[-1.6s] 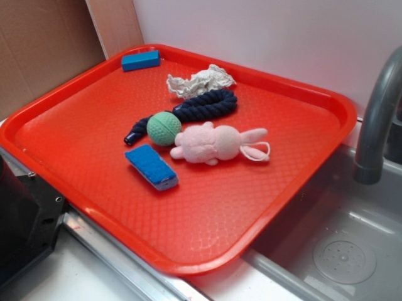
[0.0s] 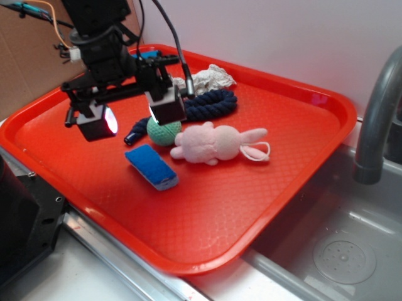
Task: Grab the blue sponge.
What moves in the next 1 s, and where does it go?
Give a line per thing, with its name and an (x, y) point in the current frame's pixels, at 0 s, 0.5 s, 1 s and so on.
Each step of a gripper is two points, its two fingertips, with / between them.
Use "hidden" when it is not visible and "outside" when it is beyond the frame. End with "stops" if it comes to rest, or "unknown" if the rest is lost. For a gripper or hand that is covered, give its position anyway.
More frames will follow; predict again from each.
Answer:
blue sponge: (151, 167) (154, 169) (141, 161)
pink plush bunny: (217, 144) (224, 143) (231, 141)
robot's right gripper: (115, 133)/(170, 118) (123, 163)/(175, 156) (141, 166)/(179, 164)

